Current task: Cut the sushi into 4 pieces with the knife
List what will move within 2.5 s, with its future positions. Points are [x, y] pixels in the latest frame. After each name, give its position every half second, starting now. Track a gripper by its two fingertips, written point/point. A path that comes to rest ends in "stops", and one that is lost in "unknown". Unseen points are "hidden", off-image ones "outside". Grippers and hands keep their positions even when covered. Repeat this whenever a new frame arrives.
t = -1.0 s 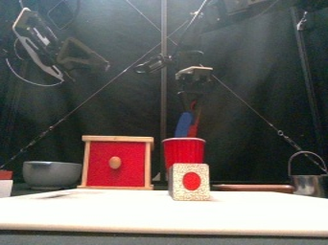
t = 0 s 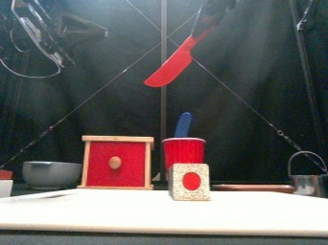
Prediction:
red plastic knife: [176, 60] [164, 44] [167, 61] [165, 55] stops
robot's left gripper: [97, 33]/[93, 24] [105, 46]/[97, 29] [116, 54]/[107, 32] [128, 68]/[124, 48] [129, 67]/[127, 55] [130, 63]/[127, 52]
robot's right gripper: [195, 22]/[195, 23] [205, 24]/[204, 25] [206, 41]/[206, 43] [204, 36]/[203, 38] [204, 38]/[204, 39] [205, 39]/[205, 41]

